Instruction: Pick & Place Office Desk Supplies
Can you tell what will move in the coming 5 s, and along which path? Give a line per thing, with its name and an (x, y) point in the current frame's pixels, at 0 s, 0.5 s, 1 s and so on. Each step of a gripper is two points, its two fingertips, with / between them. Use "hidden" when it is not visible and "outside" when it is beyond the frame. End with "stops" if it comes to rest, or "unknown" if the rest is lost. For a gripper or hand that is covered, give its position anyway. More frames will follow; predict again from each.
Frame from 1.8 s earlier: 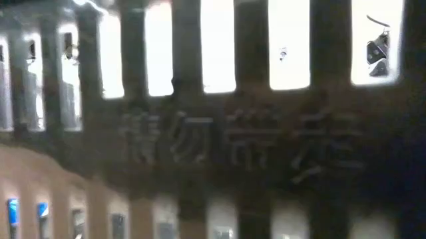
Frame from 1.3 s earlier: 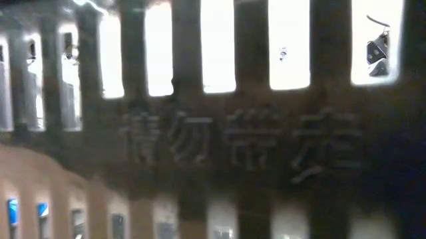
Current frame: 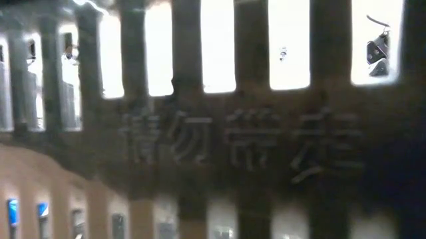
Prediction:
right gripper: (336, 116)/(366, 123) (336, 116)/(366, 123) (333, 103)/(363, 110) (314, 88)/(347, 94) (295, 73)/(331, 78) (272, 84)/(316, 89) (255, 109)/(308, 112) (253, 127)/(310, 130) (253, 134)/(310, 137) stops

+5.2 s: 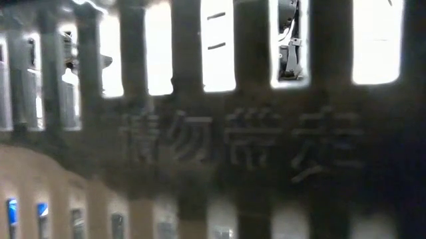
green and yellow box: hidden hidden hidden hidden hidden hidden (237, 72) (207, 44) (173, 35) (173, 37) (168, 40)
right gripper: (253, 138)/(310, 141) (260, 143)/(300, 145) (265, 143)/(292, 145) (262, 133)/(289, 135) (258, 118)/(284, 120) (251, 94)/(272, 97) (225, 59)/(244, 59) (190, 40)/(204, 33) (149, 40)/(163, 28) (146, 54)/(163, 41) (143, 53)/(158, 41)

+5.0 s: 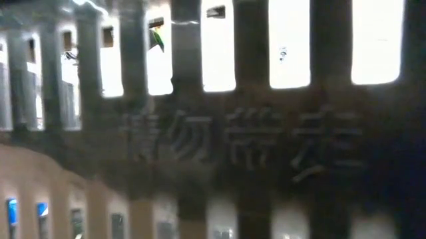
green and yellow box: (168, 40) (163, 44) (151, 49) (139, 54) (126, 60) (127, 74) (128, 85) (129, 85) stops
right gripper: (143, 53)/(158, 41) (136, 52)/(150, 40) (124, 56)/(138, 44) (112, 61)/(125, 49) (100, 65)/(113, 53) (100, 77)/(115, 72) (107, 85)/(124, 86) (144, 79)/(159, 84) (180, 74)/(195, 81) (210, 68)/(222, 80) (213, 62)/(219, 81)

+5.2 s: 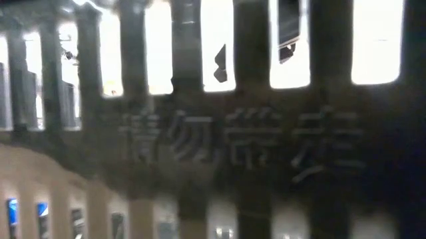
black slotted plastic basket: (213, 126) (207, 125) (201, 123) (209, 125) (216, 126) (221, 126) stops
right gripper: (214, 60)/(218, 81) (225, 71)/(236, 89) (236, 83)/(253, 96) (241, 93)/(264, 105) (247, 103)/(276, 114) (250, 111)/(283, 121) (250, 113)/(283, 123) (250, 116)/(283, 126) (251, 117)/(281, 126) (253, 118)/(280, 126) (255, 119)/(278, 126)

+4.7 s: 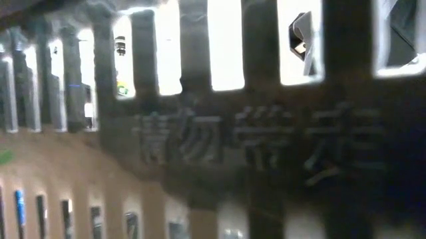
green and yellow box: hidden hidden hidden hidden hidden (81, 54) (134, 66) (151, 75) stops
right gripper: (253, 118)/(280, 126) (256, 119)/(276, 126) (258, 119)/(274, 126) (258, 119)/(274, 126) (255, 114)/(271, 121) (207, 73)/(222, 80) (152, 51)/(167, 44) (147, 62)/(166, 52) (148, 61)/(168, 51) (148, 56)/(169, 46) (143, 43)/(170, 35)

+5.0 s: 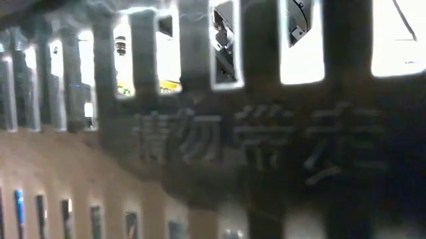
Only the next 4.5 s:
green and yellow box: (150, 74) (150, 76) (140, 90) (130, 101) (123, 106) stops
right gripper: (143, 43)/(170, 35) (190, 83)/(203, 96) (185, 100)/(203, 110) (183, 110)/(203, 119) (185, 110)/(205, 119) (189, 101)/(209, 111) (217, 85)/(242, 96) (202, 96)/(226, 106) (191, 113)/(214, 122) (192, 123)/(215, 130)

